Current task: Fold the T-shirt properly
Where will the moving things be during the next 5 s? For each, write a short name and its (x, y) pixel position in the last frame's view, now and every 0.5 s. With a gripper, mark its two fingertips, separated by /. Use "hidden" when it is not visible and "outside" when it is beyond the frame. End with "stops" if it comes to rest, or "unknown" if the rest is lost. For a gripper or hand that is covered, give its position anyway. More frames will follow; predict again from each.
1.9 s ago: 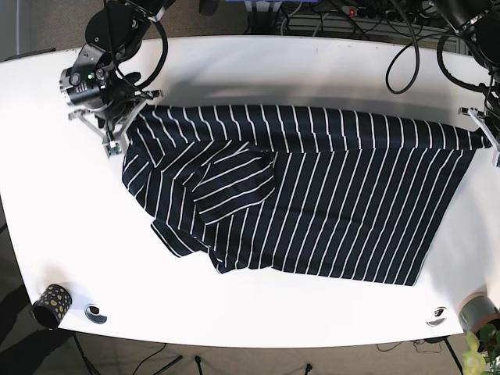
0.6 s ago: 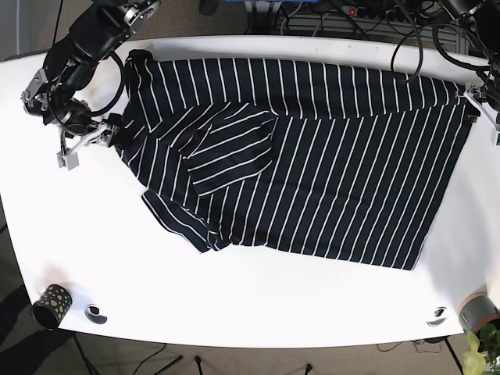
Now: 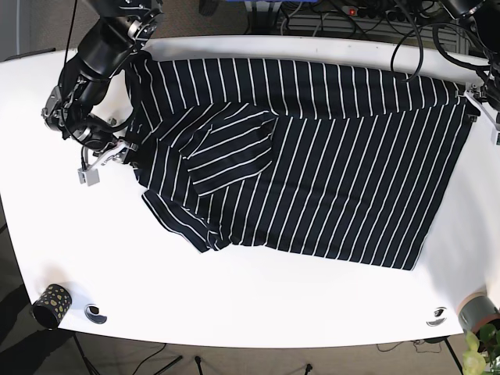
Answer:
navy T-shirt with white stripes: (297, 156) (297, 156) (297, 156) (297, 156) (297, 156) (294, 156) (289, 177) (297, 259) (291, 318) (283, 312) (281, 239)
robot's left gripper: (498, 127)/(474, 122) outside/(481, 168) (476, 223)/(454, 226) (452, 221)/(428, 227) (436, 219)/(412, 224) (412, 221)/(411, 221) (436, 245)/(434, 245) (467, 321)/(465, 321) outside (497, 336)/(496, 336) (473, 233)/(472, 233)
robot's right gripper: (147, 161)/(133, 156) (141, 160)/(138, 159) (142, 160)/(141, 160) (144, 162)/(143, 161) (144, 162)/(143, 162) (145, 163)/(143, 163) (130, 198)/(128, 198) (102, 306)/(101, 306) outside (103, 341)/(101, 341) (110, 225)/(109, 225)

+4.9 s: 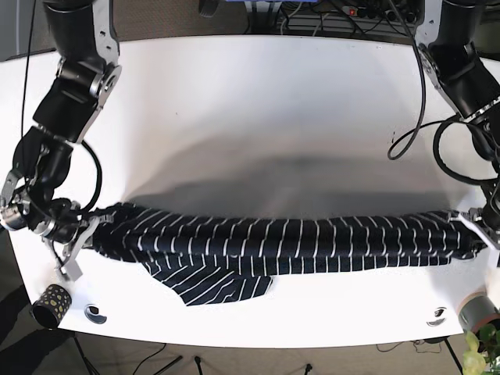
navy T-shirt with white stripes: (281, 248) (281, 205) (286, 179) (287, 171) (287, 170) (287, 169) (287, 163) (287, 154) stops
robot's left gripper: (473, 254)/(472, 254) (467, 173)/(466, 173) (480, 134)/(465, 132) outside/(475, 127) outside/(479, 139) (456, 153)/(430, 145) (472, 119)/(454, 115) (492, 131)/(474, 128) (474, 127)/(455, 124) (472, 115)/(454, 112) (470, 109)/(452, 106)
robot's right gripper: (105, 246)/(104, 246) (129, 159)/(127, 160) (142, 114)/(138, 115) (147, 105)/(131, 109) (146, 96)/(128, 103) (171, 116)/(156, 122) (146, 90)/(130, 96) (146, 84)/(129, 93) (151, 123)/(135, 130) (157, 157)/(142, 159) (142, 185)/(127, 186)

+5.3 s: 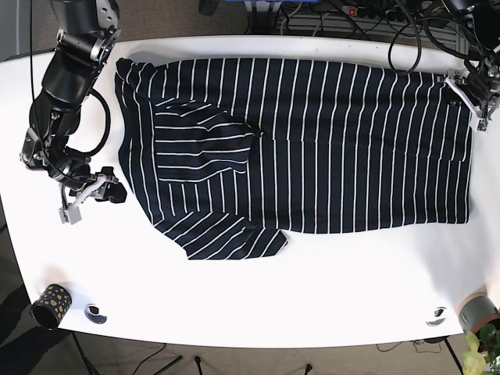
navy T-shirt with white stripes: (286, 151) (288, 145) (290, 141) (290, 141) (290, 141) (290, 141) (290, 141) (290, 141) (290, 143) stops
robot's left gripper: (466, 96)/(448, 92) (465, 79)/(446, 72) (486, 134)/(466, 126) outside/(492, 143) outside outside/(498, 158) (498, 171)/(475, 175) (478, 182)/(456, 188) (462, 189)/(461, 189) (480, 211)/(479, 211) (481, 183)/(481, 183)
robot's right gripper: (121, 201)/(108, 199) (121, 205)/(108, 202) (138, 209)/(124, 208) (151, 212)/(136, 211) (188, 219)/(173, 219) (175, 219)/(174, 219) (175, 218)/(174, 218) (175, 217)/(173, 217) (173, 227)/(172, 227) (153, 236)/(151, 236) (143, 205)/(141, 206)

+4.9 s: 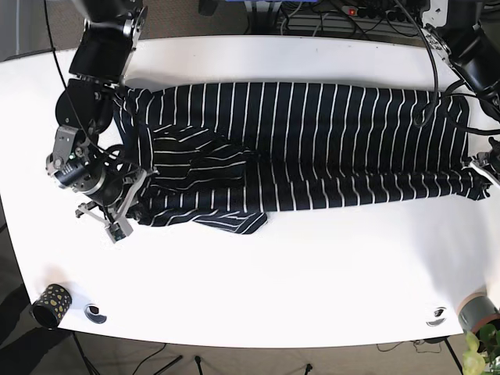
navy T-shirt with white stripes: (289, 148) (291, 135) (284, 128) (284, 128) (284, 127) (283, 127) (283, 123) (283, 120) (283, 118) (285, 121) (282, 145)
robot's left gripper: (481, 189)/(480, 189) (476, 158)/(475, 158) (482, 152)/(461, 149) (493, 179)/(469, 175) (453, 154)/(431, 149) (456, 147)/(434, 142) (455, 147)/(433, 141) (455, 144)/(433, 139) (458, 171)/(435, 165) (443, 124)/(421, 116) (439, 161)/(417, 156)
robot's right gripper: (140, 214)/(138, 215) (143, 165)/(141, 166) (152, 156)/(117, 170) (169, 181)/(137, 187) (196, 182)/(171, 187) (194, 192)/(193, 192) (175, 158)/(174, 158) (158, 133)/(146, 136) (175, 128)/(149, 141) (185, 112)/(159, 124) (180, 145)/(155, 154)

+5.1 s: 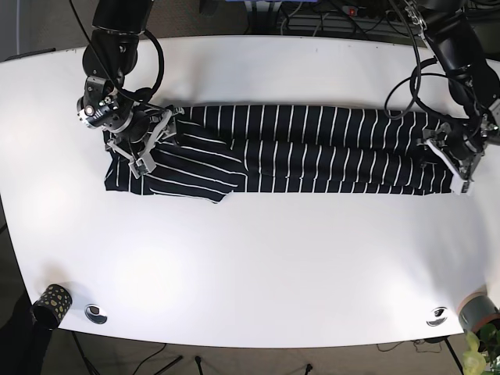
navy T-shirt with white stripes: (281, 151) (281, 151) (281, 151) (280, 154) (280, 152) (259, 154) stops
robot's left gripper: (440, 165)/(418, 161) (475, 152)/(450, 156) (454, 159)/(431, 164) (440, 163)/(431, 165) (436, 160)/(434, 160) (382, 182)/(379, 181) (318, 170)/(316, 168) (331, 190)/(310, 177) (352, 201)/(324, 182) (359, 193)/(332, 174) (366, 188)/(341, 169)

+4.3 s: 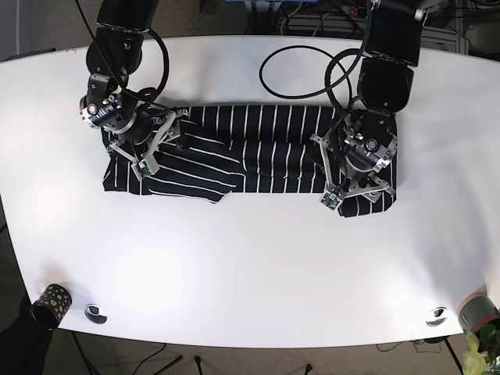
navy T-shirt with white stripes: (253, 154) (256, 155) (258, 157) (257, 158) (250, 157) (243, 156) stops
robot's left gripper: (357, 194)/(330, 175) (366, 188)/(341, 169) (358, 178)/(352, 174) (359, 193)/(359, 193) (323, 178)/(322, 177) (278, 166)/(277, 165) (272, 159)/(264, 149) (312, 207)/(286, 187) (363, 242)/(335, 229) (347, 235)/(322, 226) (315, 229)/(314, 229)

